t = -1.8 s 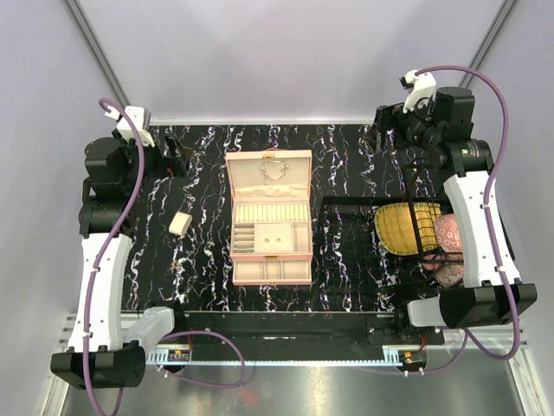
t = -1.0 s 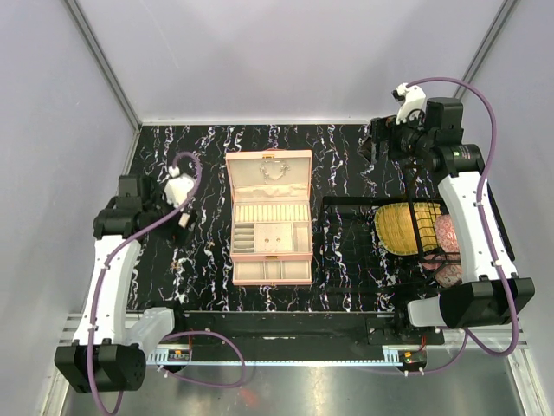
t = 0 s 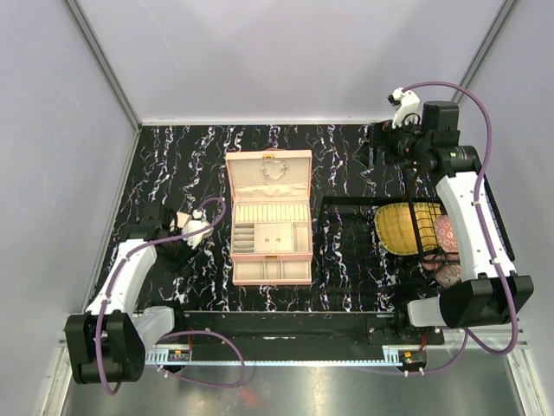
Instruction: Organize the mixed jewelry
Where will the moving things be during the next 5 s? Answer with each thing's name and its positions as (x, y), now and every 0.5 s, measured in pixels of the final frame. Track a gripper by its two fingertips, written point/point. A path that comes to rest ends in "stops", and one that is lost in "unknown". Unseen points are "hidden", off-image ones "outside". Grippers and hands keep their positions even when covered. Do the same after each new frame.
robot's left gripper: (179, 265)/(187, 273) (177, 266)/(184, 273) (174, 265)/(181, 272) (175, 266)/(181, 272) (176, 267)/(181, 273) (176, 266)/(181, 272) (175, 264)/(180, 270) (175, 261)/(179, 265) stops

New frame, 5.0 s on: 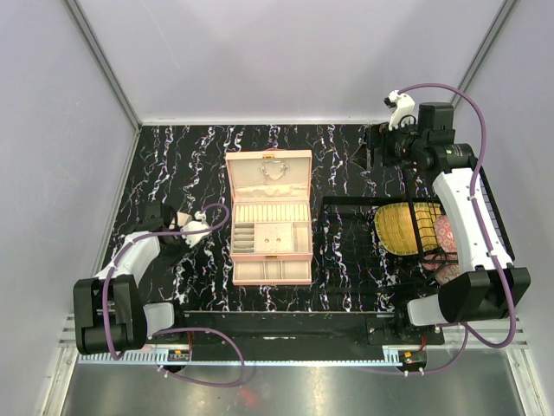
small gold ring: hidden hidden hidden hidden (225, 231) (237, 224) (253, 216) (261, 213) (261, 217) (261, 221) (262, 225)
robot's left gripper: (173, 258)/(177, 265) (174, 261)/(176, 265) (175, 263)/(175, 263) (184, 260)/(184, 260) (215, 232)/(215, 232) (247, 221)/(247, 221) (258, 212)/(258, 212) (261, 216)/(261, 216) (261, 220)/(261, 220) stops
robot's right gripper: (352, 159)/(376, 152) (352, 159)/(376, 152) (351, 160)/(375, 153) (351, 160)/(375, 153) (339, 165)/(358, 155) (305, 185)/(313, 167) (287, 203)/(289, 182) (271, 220)/(269, 204) (269, 223)/(266, 210) (264, 224)/(262, 215) (265, 224)/(265, 224)

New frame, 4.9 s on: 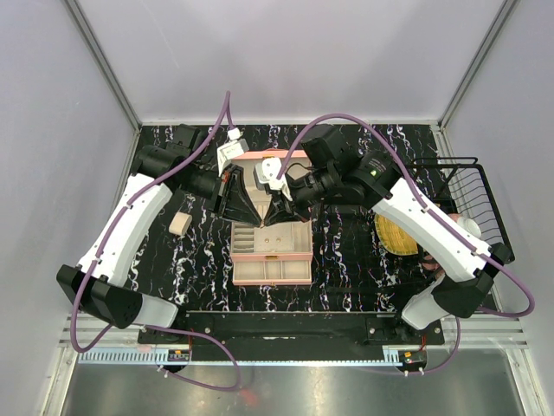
small gold ring: (262, 224) (264, 227) (263, 219) (263, 213) (263, 211) (264, 211) (264, 211) (264, 210) (264, 210) (261, 203) (255, 193)
robot's left gripper: (262, 223)/(262, 223) (262, 217)/(260, 225) (256, 208)/(257, 223) (259, 198)/(262, 211) (263, 207)/(264, 210) (264, 208)/(264, 211) (263, 205)/(265, 213) (264, 207)/(264, 209) (264, 208)/(264, 209) (259, 198)/(259, 198) (250, 195)/(250, 195)
robot's right gripper: (265, 223)/(265, 223) (269, 227)/(269, 227) (269, 217)/(269, 217) (264, 213)/(264, 213) (266, 211)/(266, 211) (266, 210)/(266, 210) (266, 210)/(266, 210) (266, 209)/(266, 209) (266, 209)/(266, 209) (267, 213)/(268, 199) (287, 178)/(296, 159)

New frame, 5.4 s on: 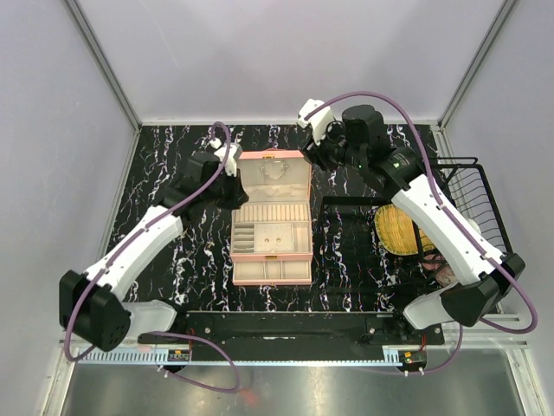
robot's left gripper: (246, 198)/(246, 198) (245, 204)/(245, 204) (243, 211)/(244, 211) (245, 212)/(245, 213) (244, 215)/(244, 215) (248, 215)/(248, 215) (247, 215)/(247, 215) (247, 213)/(247, 213) (247, 213)/(248, 213) (247, 212)/(247, 212) (242, 209)/(249, 209)
robot's right gripper: (305, 158)/(319, 141) (305, 160)/(318, 143) (304, 162)/(317, 146) (304, 163)/(317, 146) (304, 165)/(317, 148) (304, 167)/(317, 150) stops

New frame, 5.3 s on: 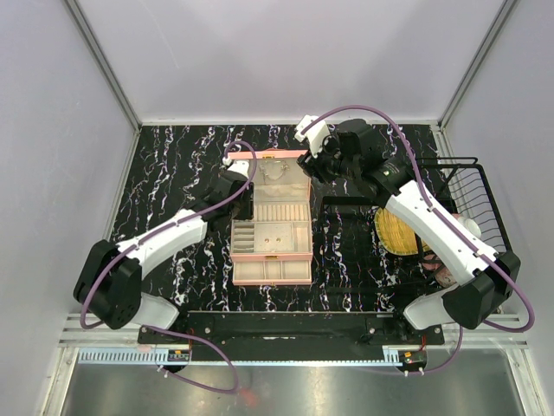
robot's left gripper: (242, 207)/(252, 208) (247, 202)/(260, 209) (214, 212)/(224, 224) (204, 234)/(209, 246) (205, 229)/(209, 240) (205, 229)/(209, 239) (206, 230)/(209, 240) (209, 235)/(211, 245) (210, 237)/(212, 242) (211, 239)/(211, 239) (208, 234)/(208, 234)
robot's right gripper: (305, 171)/(319, 154) (306, 170)/(320, 153) (311, 190)/(323, 173) (314, 206)/(325, 190) (320, 211)/(331, 197) stops

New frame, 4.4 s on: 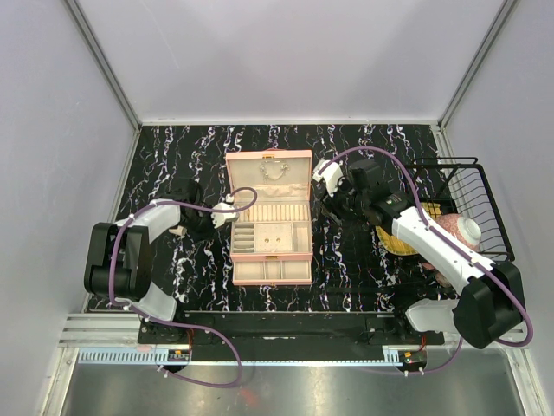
robot's left gripper: (211, 239)/(211, 239) (209, 236)/(209, 236) (215, 220)/(215, 220) (251, 196)/(251, 196) (271, 215)/(271, 215) (269, 226)/(269, 226) (271, 224)/(271, 224) (268, 225)/(268, 225) stops
robot's right gripper: (324, 212)/(333, 199) (323, 213)/(333, 200) (325, 212)/(334, 200) (328, 205)/(339, 193) (347, 195)/(360, 186) (354, 194)/(367, 187) stops

